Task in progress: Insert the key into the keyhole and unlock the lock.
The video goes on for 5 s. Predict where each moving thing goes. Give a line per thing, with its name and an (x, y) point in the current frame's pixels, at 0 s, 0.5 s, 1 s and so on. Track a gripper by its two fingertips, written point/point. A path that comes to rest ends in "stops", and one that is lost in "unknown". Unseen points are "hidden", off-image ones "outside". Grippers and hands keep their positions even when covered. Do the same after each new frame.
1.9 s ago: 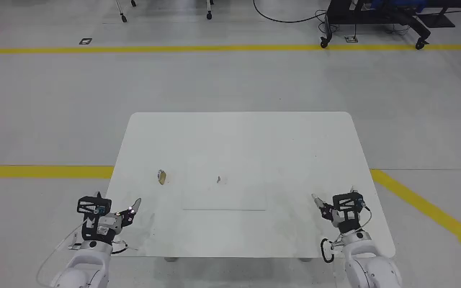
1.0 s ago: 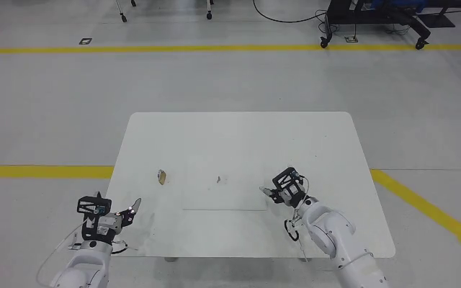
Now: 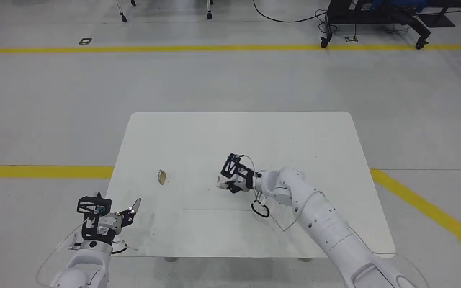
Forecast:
small silver key: (218, 180) (218, 180) (218, 172) (221, 165) (235, 168) (249, 171) (248, 171) (250, 171) (255, 171) stops
robot's left gripper: (98, 194)/(144, 201) (98, 194)/(144, 201) (98, 194)/(144, 201) (98, 194)/(144, 201) (98, 194)/(144, 201) (98, 194)/(144, 201) (122, 201)/(146, 214) (116, 200)/(135, 210) (128, 190)/(156, 197) (137, 189)/(169, 197) (146, 178)/(169, 184)
robot's right gripper: (217, 189)/(228, 165) (214, 185)/(221, 172) (217, 179)/(217, 178) (221, 163)/(222, 162) (254, 173)/(254, 172) (254, 173)/(254, 172) (251, 169)/(251, 169) (248, 170)/(248, 170) (259, 170)/(259, 170) stops

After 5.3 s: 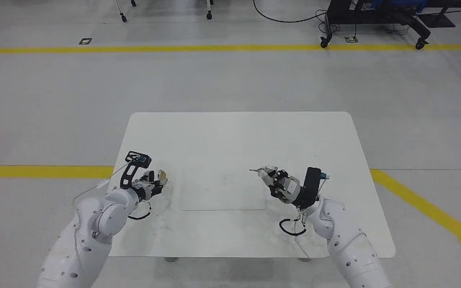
brass padlock: (161, 177) (162, 177) (160, 178) (162, 181) (164, 182) (165, 183) (170, 189) (196, 197) (199, 197) (201, 191) (200, 188)
small silver key: (256, 171) (256, 171) (256, 171) (256, 171) (256, 171) (256, 171) (256, 171) (252, 154) (250, 156) (236, 161) (224, 167)
robot's left gripper: (153, 176)/(169, 181) (159, 178)/(159, 178) (157, 178)/(158, 178) (141, 173)/(171, 182) (156, 176)/(163, 178) (163, 179)/(163, 179) (168, 184)/(168, 184) (197, 194)/(197, 193) (199, 193)/(199, 193) (206, 191)/(206, 191) (197, 171)/(197, 170)
robot's right gripper: (259, 170)/(259, 170) (259, 170)/(259, 170) (259, 170)/(259, 170) (259, 170)/(259, 170) (259, 170)/(259, 170) (259, 170)/(259, 170) (259, 170)/(259, 170) (257, 154)/(257, 153) (254, 155)/(255, 155) (238, 159)/(238, 159) (226, 163)/(226, 163)

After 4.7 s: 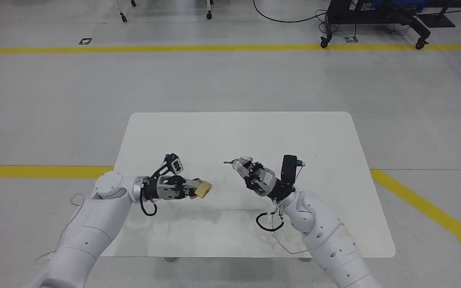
brass padlock: (202, 189) (199, 187) (197, 185) (190, 186) (189, 194) (191, 196) (199, 197) (202, 199) (202, 201) (202, 203) (201, 204)
small silver key: (230, 163) (220, 169) (210, 175) (201, 181) (221, 169) (222, 169) (215, 194) (204, 207) (203, 211) (206, 211) (208, 209)
robot's left gripper: (203, 185)/(203, 185) (198, 172)/(198, 172) (199, 175)/(199, 175) (199, 175)/(199, 175) (197, 186)/(197, 186) (200, 191)/(200, 190) (210, 195)/(210, 194) (210, 198)/(210, 197) (210, 199)/(210, 199) (209, 201)/(209, 201) (208, 203)/(208, 203)
robot's right gripper: (234, 162)/(234, 161) (218, 165)/(218, 165) (208, 171)/(208, 171) (200, 184)/(200, 183) (225, 167)/(225, 167) (226, 167)/(226, 166) (206, 201)/(206, 200) (207, 210)/(207, 209) (203, 213)/(203, 213) (204, 214)/(204, 214) (206, 209)/(206, 209)

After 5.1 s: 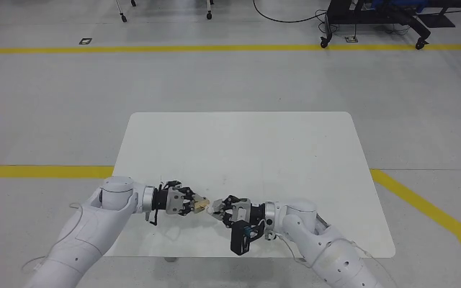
brass padlock: (201, 204) (200, 197) (200, 195) (202, 197) (201, 198) (203, 200) (203, 201) (203, 200) (203, 200) (202, 192) (199, 185)
small silver key: (208, 209) (205, 207) (204, 205) (208, 206) (207, 206) (208, 207) (208, 208) (208, 207) (207, 206) (208, 199) (205, 192)
robot's left gripper: (208, 203)/(208, 202) (206, 194)/(206, 194) (204, 190)/(204, 190) (206, 194)/(206, 194) (206, 194)/(206, 194) (206, 196)/(206, 196) (207, 197)/(207, 196) (207, 196)/(207, 196) (208, 198)/(208, 198) (205, 189)/(205, 189) (201, 180)/(201, 180)
robot's right gripper: (206, 210)/(206, 209) (205, 208)/(205, 208) (205, 209)/(205, 209) (209, 209)/(209, 209) (208, 209)/(208, 209) (207, 209)/(207, 208) (206, 210)/(206, 210) (206, 207)/(206, 207) (207, 206)/(207, 206) (207, 212)/(210, 194) (210, 219)/(215, 193)

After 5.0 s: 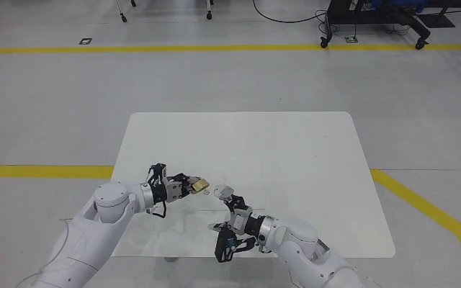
small silver key: (205, 192) (202, 187) (207, 200) (209, 204) (208, 200) (207, 193) (209, 192) stops
robot's right gripper: (210, 219)/(215, 193) (220, 217)/(218, 201) (211, 211)/(211, 210) (210, 209)/(210, 208) (207, 210)/(208, 203) (214, 221)/(224, 182) (208, 205)/(216, 181) (210, 190)/(210, 189) (213, 186)/(213, 186) (212, 194)/(218, 178) (208, 198)/(213, 182)

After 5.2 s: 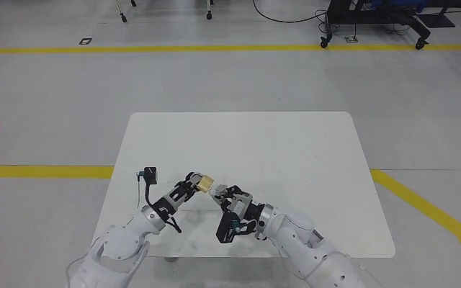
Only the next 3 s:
brass padlock: (204, 183) (206, 187) (208, 191) stops
small silver key: (212, 191) (215, 194) (218, 198) (220, 202) (214, 202) (207, 202) (206, 202)
robot's left gripper: (201, 175)/(201, 175) (202, 177)/(202, 177) (199, 177)/(199, 177) (207, 189)/(207, 188) (217, 188)/(218, 188) (190, 179)/(209, 168) (139, 177)/(166, 171)
robot's right gripper: (209, 190)/(210, 189) (215, 189)/(215, 189) (220, 193)/(225, 177) (228, 205)/(249, 161) stops

